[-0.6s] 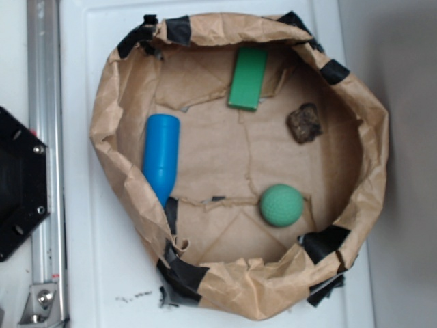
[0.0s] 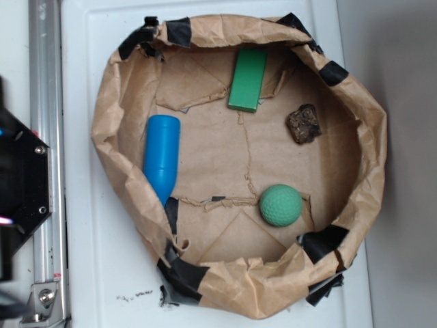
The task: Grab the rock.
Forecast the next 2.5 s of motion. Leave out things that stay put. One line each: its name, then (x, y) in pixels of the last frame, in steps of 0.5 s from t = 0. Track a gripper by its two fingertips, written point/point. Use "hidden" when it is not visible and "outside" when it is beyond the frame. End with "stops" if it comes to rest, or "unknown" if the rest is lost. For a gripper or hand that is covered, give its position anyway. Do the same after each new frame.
green dimpled ball: (281, 205) (281, 205) (281, 205) (287, 209) (282, 210) (272, 210)
black robot gripper: outside (173, 65)/(202, 186) (274, 71)/(285, 167) (304, 89)/(304, 164) (305, 105)/(304, 148) (290, 94)/(287, 131)

